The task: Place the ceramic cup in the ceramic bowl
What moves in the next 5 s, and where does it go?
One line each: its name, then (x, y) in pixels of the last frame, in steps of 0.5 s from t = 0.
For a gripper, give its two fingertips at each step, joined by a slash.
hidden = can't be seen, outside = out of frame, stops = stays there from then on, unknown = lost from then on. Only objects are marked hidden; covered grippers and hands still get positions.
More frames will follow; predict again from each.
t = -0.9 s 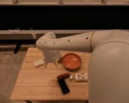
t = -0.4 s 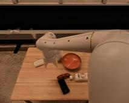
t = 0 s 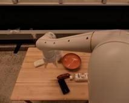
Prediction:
white cup: (57, 55) (57, 55) (57, 55) (57, 55) (57, 54) (57, 54) (55, 54) (56, 54) (57, 53) (61, 48) (70, 51)
robot's right gripper: (45, 68)/(58, 66) (45, 68)/(58, 66) (45, 68)/(58, 66) (46, 63)/(58, 62) (51, 54)/(62, 53) (54, 49)/(64, 50) (56, 50)/(65, 51) (58, 53)/(62, 53) (61, 52)/(61, 52) (65, 49)/(66, 49) (72, 51)/(78, 53)

